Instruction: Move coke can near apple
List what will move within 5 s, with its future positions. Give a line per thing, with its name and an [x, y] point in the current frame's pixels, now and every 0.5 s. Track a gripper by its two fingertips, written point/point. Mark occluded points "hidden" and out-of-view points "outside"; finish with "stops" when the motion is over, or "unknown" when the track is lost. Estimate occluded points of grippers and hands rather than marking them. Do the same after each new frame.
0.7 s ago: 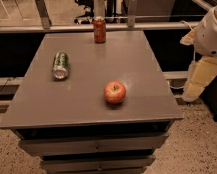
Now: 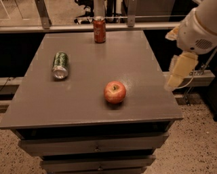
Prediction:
robot gripper: [168, 89]/[166, 36] [149, 74]/[152, 31] [129, 60]/[138, 25] [115, 49]/[128, 22] [112, 46]/[126, 22] [102, 46]/[119, 23] [97, 42]/[113, 22] [93, 37]/[106, 21] [89, 33]/[101, 20] [89, 30]/[97, 21] [95, 28]/[101, 21]

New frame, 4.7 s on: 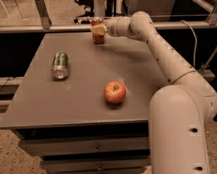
red coke can: [98, 31] [105, 29] [111, 28] [119, 31] [128, 43] [135, 55] [133, 59] [132, 61] [131, 65] [131, 69] [131, 70]
robot gripper: [91, 30]/[96, 23] [98, 27]/[103, 21] [105, 25]/[110, 19] [112, 28]/[117, 22] [122, 41]/[127, 34] [129, 52]/[134, 45] [128, 57]/[133, 49] [126, 60]/[132, 51] [126, 65]/[132, 54] [126, 70]/[132, 57] [133, 73]/[138, 55]

